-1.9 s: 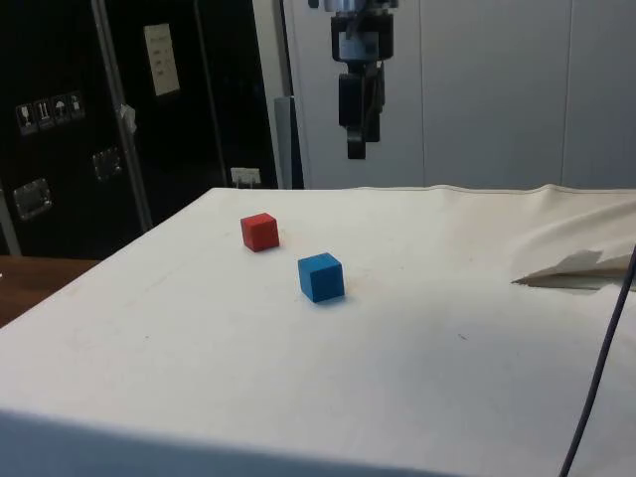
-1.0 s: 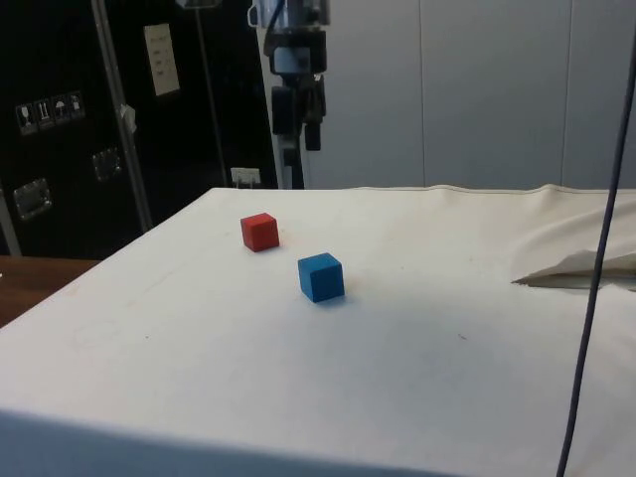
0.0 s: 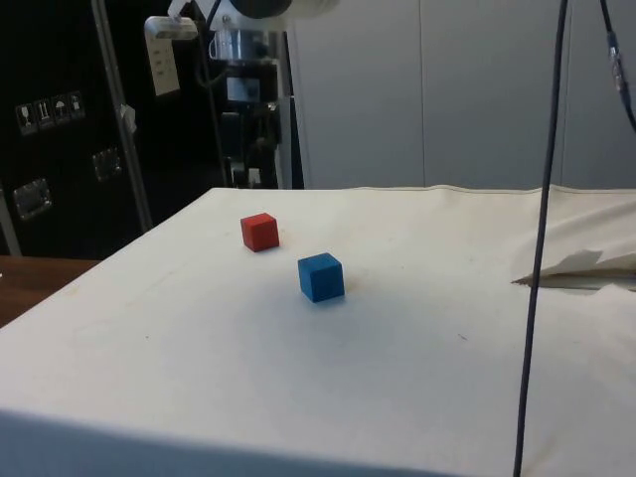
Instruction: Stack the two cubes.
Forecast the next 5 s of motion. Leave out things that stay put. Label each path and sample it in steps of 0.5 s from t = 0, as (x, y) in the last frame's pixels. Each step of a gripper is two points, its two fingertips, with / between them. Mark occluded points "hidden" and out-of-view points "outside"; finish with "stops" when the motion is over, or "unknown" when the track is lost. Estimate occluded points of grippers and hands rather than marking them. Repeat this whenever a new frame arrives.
black two-finger gripper: (240, 185)/(268, 171) (240, 186)/(269, 172) (236, 182)/(268, 170) (235, 185)/(271, 172) (232, 184)/(272, 171) (229, 182)/(272, 168) (226, 181)/(273, 165) (226, 190)/(272, 174) (226, 207)/(272, 191) (229, 214)/(275, 197) (234, 219)/(279, 203)

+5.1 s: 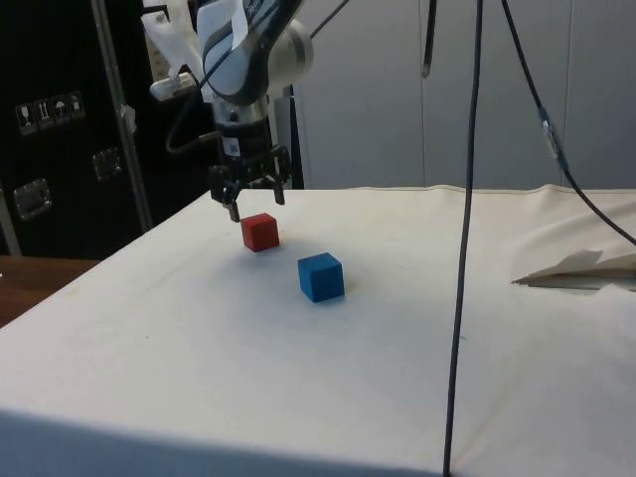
red cube: (259, 233) (259, 233) (259, 233) (259, 233) (259, 232) (259, 232) (253, 208) (249, 185) (248, 172) (245, 170) (245, 176)
black two-finger gripper: (236, 221)/(280, 204) (238, 230)/(283, 212) (238, 235)/(285, 218) (236, 237)/(283, 222) (239, 237)/(279, 222) (242, 237)/(274, 223) (235, 214)/(268, 199) (231, 192)/(264, 176) (226, 179)/(262, 163) (221, 177)/(261, 160) (221, 184)/(261, 165)

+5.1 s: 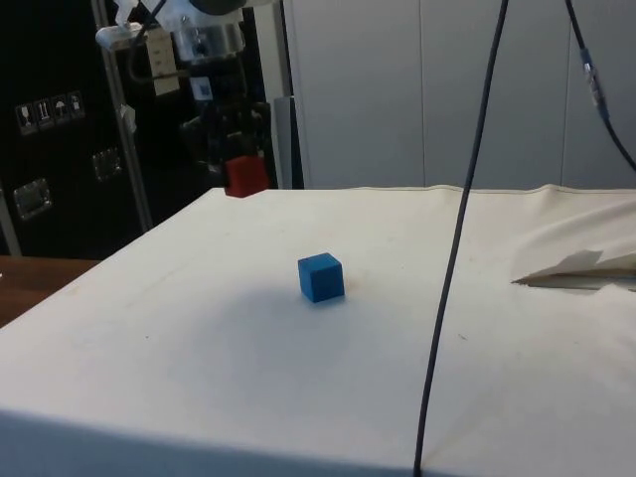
red cube: (245, 177) (256, 184) (265, 195) (280, 205) (296, 216) (310, 226) (315, 237) (314, 246) stops
black two-finger gripper: (222, 185)/(261, 166) (233, 194)/(271, 174) (242, 205)/(279, 185) (257, 216)/(293, 194) (274, 225)/(308, 204) (288, 235)/(321, 214) (293, 245)/(326, 225) (289, 252)/(328, 232) (280, 248)/(330, 228) (273, 229)/(323, 212) (264, 201)/(312, 184)

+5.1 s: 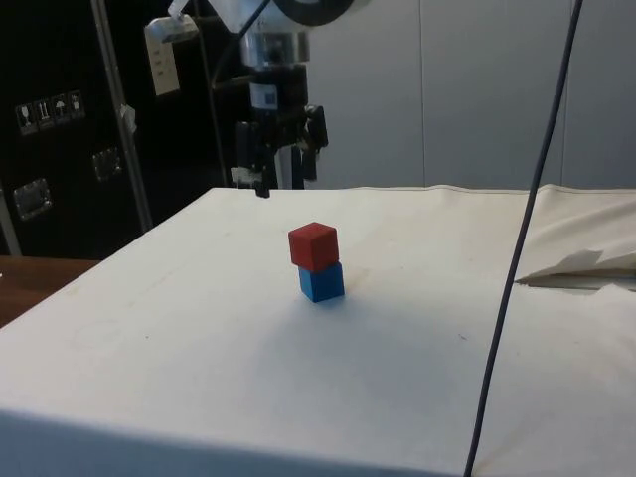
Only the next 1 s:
black two-finger gripper: (262, 196)/(310, 179) (260, 182)/(303, 166) (260, 174)/(299, 158)

